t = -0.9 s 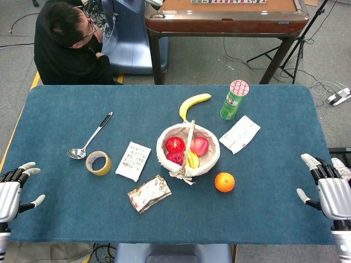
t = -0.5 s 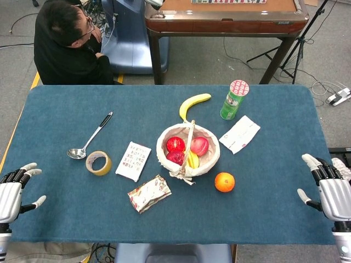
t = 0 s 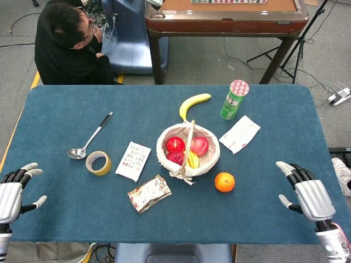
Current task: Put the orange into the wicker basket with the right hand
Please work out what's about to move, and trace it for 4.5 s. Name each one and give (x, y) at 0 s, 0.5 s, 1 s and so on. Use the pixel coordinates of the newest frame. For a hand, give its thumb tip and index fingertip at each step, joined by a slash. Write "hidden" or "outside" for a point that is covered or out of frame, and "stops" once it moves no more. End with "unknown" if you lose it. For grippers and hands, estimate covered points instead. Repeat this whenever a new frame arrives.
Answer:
orange: (224, 182) (224, 182) (224, 182) (224, 182) (225, 184) (233, 179) (231, 160) (213, 153) (203, 157) (203, 157)
left robot hand: (46, 197)/(42, 171) (41, 197)/(36, 172) (41, 197)/(36, 172) (39, 198)/(35, 172) (39, 198)/(35, 172) (39, 198)/(35, 172) (41, 198)/(36, 173) (43, 197)/(38, 172) stops
right robot hand: (280, 196)/(277, 163) (254, 197)/(244, 172) (240, 193)/(228, 171) (233, 192)/(221, 172) (230, 193)/(218, 174) (237, 189)/(227, 168) (235, 171)/(226, 147) (218, 163)/(208, 140) (227, 164)/(217, 136) (262, 169)/(257, 139)

